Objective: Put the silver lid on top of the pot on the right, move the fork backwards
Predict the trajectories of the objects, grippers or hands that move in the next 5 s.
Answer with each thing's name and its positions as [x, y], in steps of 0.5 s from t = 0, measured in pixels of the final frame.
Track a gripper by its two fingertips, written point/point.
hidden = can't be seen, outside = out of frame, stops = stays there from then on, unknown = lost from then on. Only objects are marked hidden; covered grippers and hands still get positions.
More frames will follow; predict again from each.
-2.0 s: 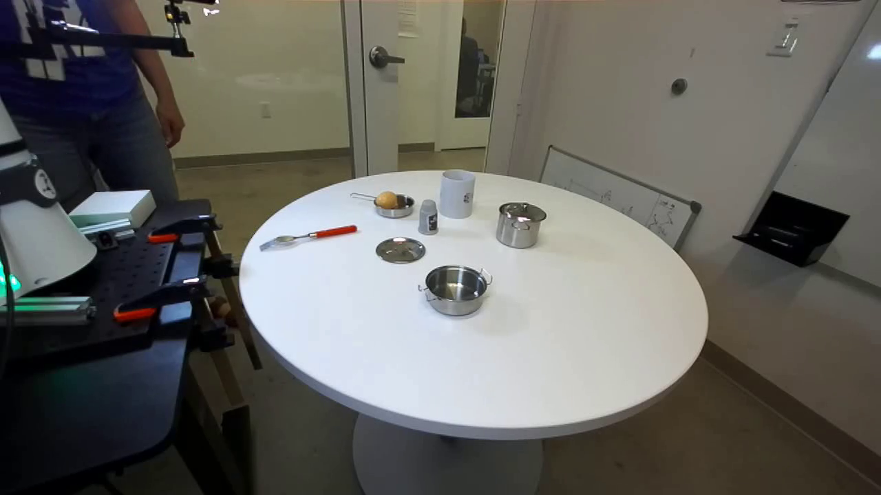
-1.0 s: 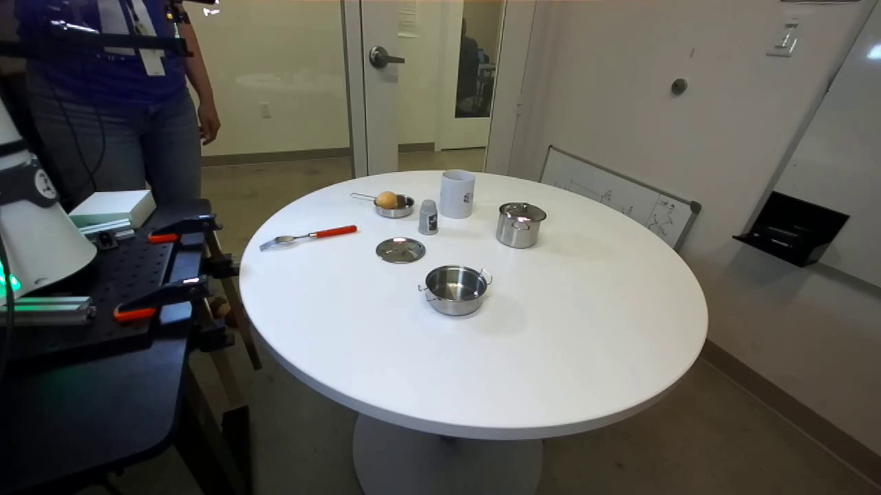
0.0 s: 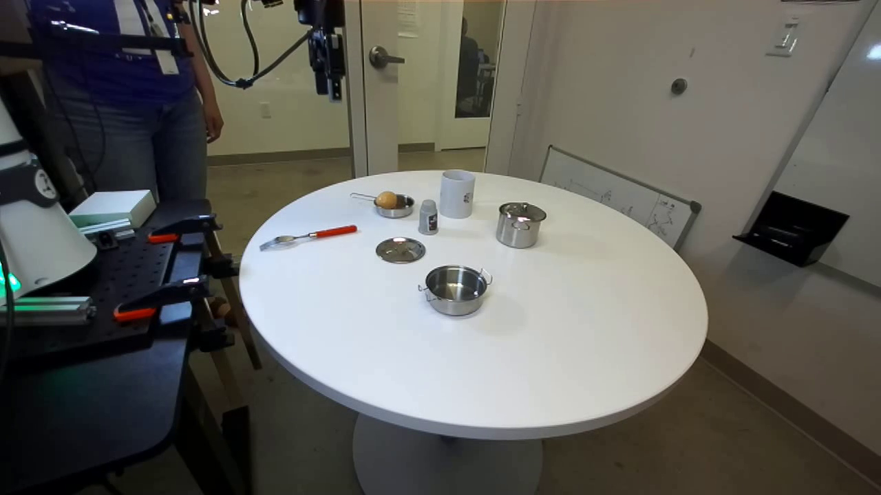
gripper: [338, 103]/[326, 96] [343, 113]/[332, 107] [360, 163]/[353, 160] [356, 188]/[353, 184] [364, 202]/[362, 196] [374, 236]/[377, 221] [392, 239]/[395, 222] [395, 252]/[397, 235] [405, 254]/[406, 237] [408, 256]/[409, 247] [411, 252]/[411, 251]

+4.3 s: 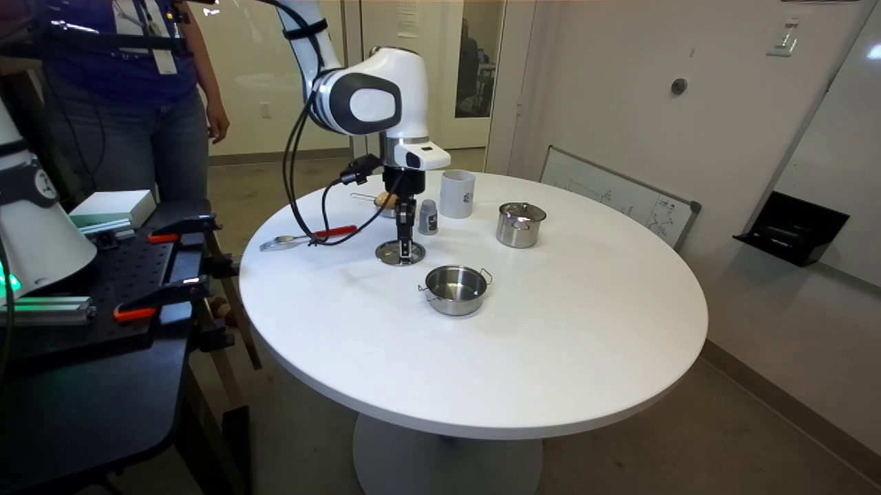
silver lid: [401, 252] [402, 253] [400, 253] [401, 239] [416, 234] [421, 242] [431, 252] [457, 264] [466, 273] [464, 279] [458, 281]
gripper: [407, 256]/[408, 244] [411, 253]/[411, 251] [411, 252]/[411, 252] [409, 238]/[409, 238] [430, 232]/[430, 232] [436, 238]/[436, 238] [441, 254]/[442, 254] [468, 263]/[468, 263] [478, 274]/[479, 274] [477, 279]/[477, 278] [467, 286]/[467, 285]

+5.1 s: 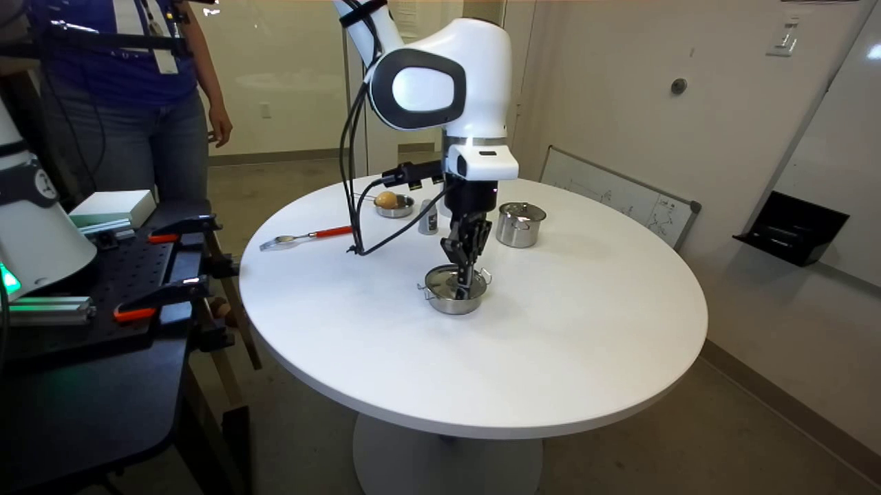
gripper: [466, 285]/[466, 285] [463, 286]/[468, 282] [457, 285]/[475, 271] [459, 259]/[470, 244] [420, 248]/[417, 231] [410, 249]/[406, 232] [383, 241]/[379, 224] [357, 234]/[352, 215] [349, 229]/[341, 209] [346, 230]/[337, 210] [352, 233]/[343, 214]

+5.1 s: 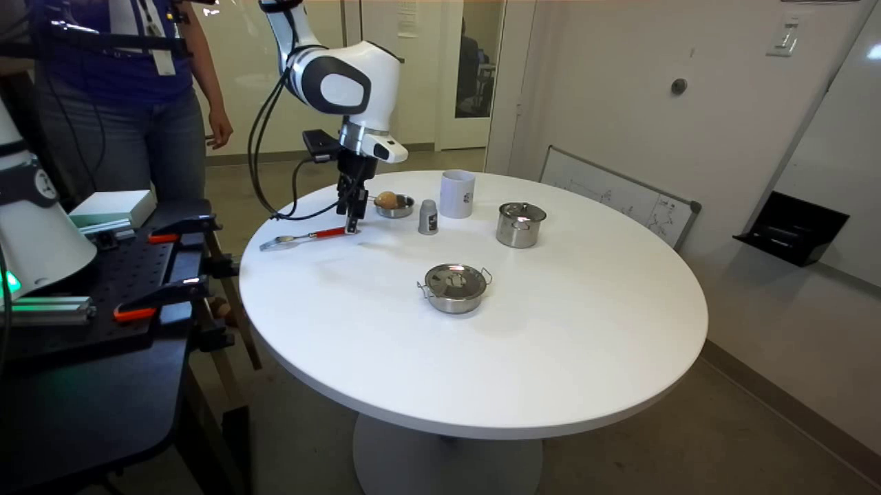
fork with red handle: [310, 237] [310, 237] [310, 237] [310, 237] [311, 235] [322, 229] [344, 216] [367, 216] [381, 226] [383, 238] [390, 253]
gripper: [351, 233]/[342, 215] [350, 234]/[343, 220] [348, 237]/[344, 230] [344, 238]/[340, 229] [344, 236]/[343, 233] [352, 232]/[352, 228] [373, 219]/[375, 215] [388, 219]/[392, 216] [398, 236]/[405, 232] [390, 244]/[399, 241] [386, 265]/[396, 264]

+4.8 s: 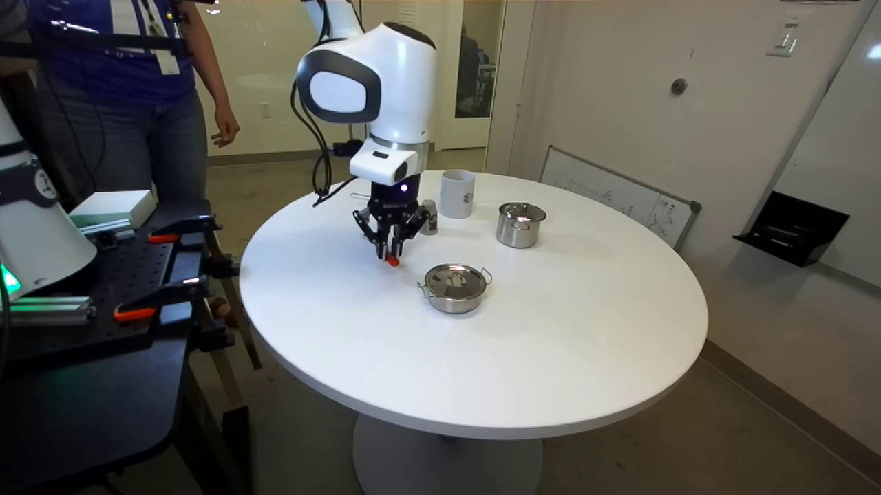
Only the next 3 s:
fork with red handle: [385, 252] [398, 256] [416, 254] stops
gripper: [385, 259]/[394, 258] [392, 265]/[403, 265] [410, 264]/[420, 265] [406, 273]/[415, 274] [399, 269]/[430, 272] [410, 234]/[456, 231] [417, 221]/[466, 209]

